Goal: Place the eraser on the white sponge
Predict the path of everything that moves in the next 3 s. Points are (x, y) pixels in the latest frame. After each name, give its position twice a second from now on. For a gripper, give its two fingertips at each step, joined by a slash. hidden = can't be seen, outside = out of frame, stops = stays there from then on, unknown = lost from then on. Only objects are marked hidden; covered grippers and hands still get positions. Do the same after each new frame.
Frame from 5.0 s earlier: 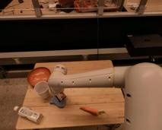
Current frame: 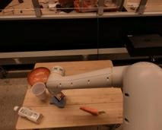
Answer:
small eraser with red and black sleeve: (60, 96) (59, 96) (59, 96) (60, 97) (62, 99) (63, 100) (62, 102)
robot's right gripper: (56, 92)/(53, 95) (56, 92)/(53, 95) (56, 92)/(53, 95) (56, 92)/(53, 95) (57, 95)/(54, 98) (59, 97)/(56, 100) (60, 96)/(53, 104)

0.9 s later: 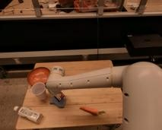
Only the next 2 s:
small eraser with red and black sleeve: (59, 96) (60, 97) (61, 98) (63, 100) (62, 101)
robot's right gripper: (56, 92)/(53, 95) (56, 92)/(53, 95) (57, 94)/(54, 97) (58, 96)/(56, 99) (60, 96)/(54, 103)

